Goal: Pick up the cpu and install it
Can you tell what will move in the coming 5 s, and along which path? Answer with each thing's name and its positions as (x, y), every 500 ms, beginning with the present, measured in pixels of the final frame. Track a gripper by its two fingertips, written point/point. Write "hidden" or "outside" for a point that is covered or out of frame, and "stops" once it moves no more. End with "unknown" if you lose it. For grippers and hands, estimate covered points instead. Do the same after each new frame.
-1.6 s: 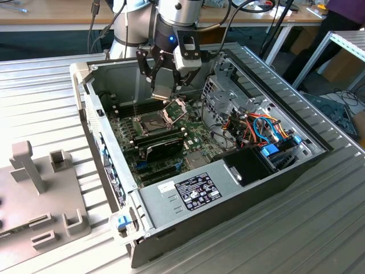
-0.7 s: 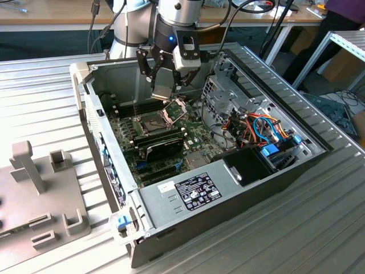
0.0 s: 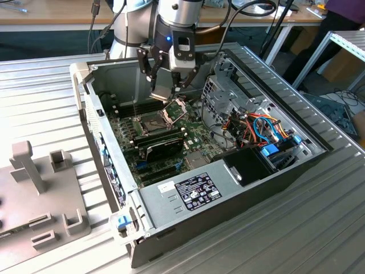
square silver CPU: (161, 93) (161, 94) (161, 94) (160, 95) (160, 95) (159, 96) (159, 96) (158, 96) (158, 97) (158, 97) (157, 99)
gripper: (171, 95)/(154, 89) (171, 96)/(154, 89) (170, 97)/(155, 88) (170, 97)/(155, 88) (169, 98)/(156, 88) (168, 99)/(156, 89) (168, 100)/(157, 89) (167, 101)/(157, 89) (166, 102)/(158, 89) (166, 102)/(158, 90) (165, 104)/(157, 92)

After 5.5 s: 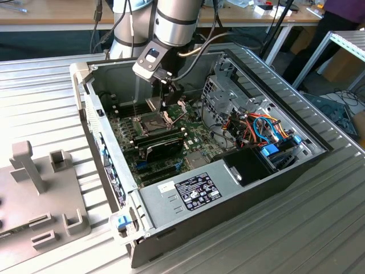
square silver CPU: (156, 103) (156, 107) (155, 110) (155, 112) (154, 114) (154, 115) (154, 117) (154, 118) stops
gripper: (164, 107)/(156, 95) (163, 111)/(156, 100) (163, 114)/(155, 102) (162, 117)/(155, 105) (162, 117)/(155, 105) (162, 119)/(155, 107) (160, 122)/(154, 110) (160, 122)/(153, 111) stops

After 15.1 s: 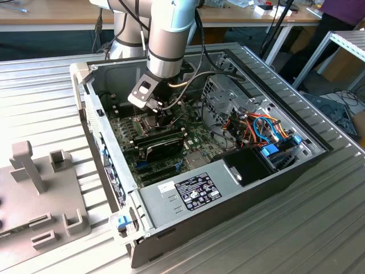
gripper: (159, 127)/(152, 115) (159, 127)/(152, 115) (159, 127)/(152, 115) (159, 127)/(152, 115) (159, 127)/(152, 114) (160, 127)/(152, 112) (160, 124)/(152, 109) (161, 122)/(152, 107) (161, 122)/(152, 107) (159, 121)/(153, 110) (157, 118)/(155, 114)

